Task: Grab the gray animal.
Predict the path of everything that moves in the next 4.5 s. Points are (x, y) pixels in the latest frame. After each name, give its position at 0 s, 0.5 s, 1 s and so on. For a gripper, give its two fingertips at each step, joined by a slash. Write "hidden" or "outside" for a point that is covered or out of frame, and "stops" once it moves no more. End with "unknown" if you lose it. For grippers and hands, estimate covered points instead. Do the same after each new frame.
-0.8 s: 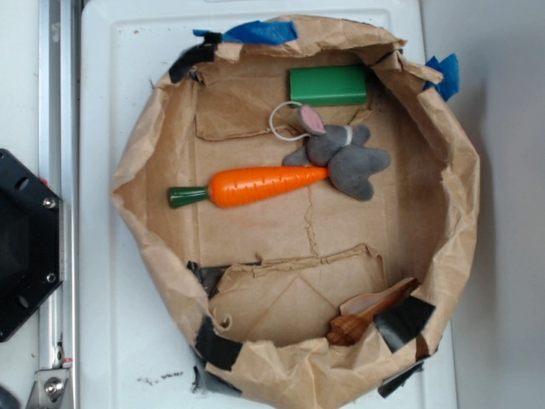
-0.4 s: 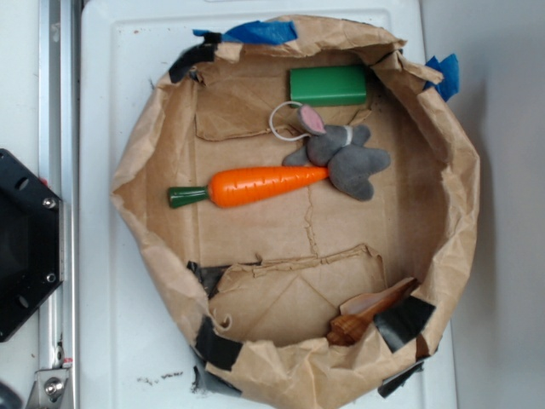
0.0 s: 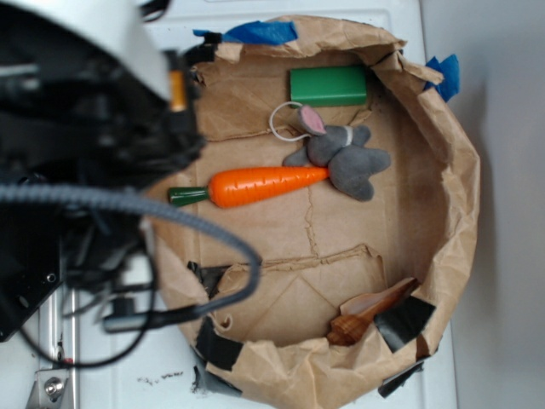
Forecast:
gray plush bunny: (342, 156) (342, 156) (342, 156) (342, 156) (342, 156) (341, 156) (339, 156) (337, 154) (334, 152) (331, 149)
robot's right gripper: (134, 122)/(143, 248) (261, 114)/(253, 225) (315, 118)/(294, 207) (367, 122)/(342, 206) (368, 123)/(342, 206) (391, 149)/(365, 222) (386, 145)/(361, 214) (365, 126)/(338, 194) (363, 118)/(341, 179) (362, 122)/(345, 175)

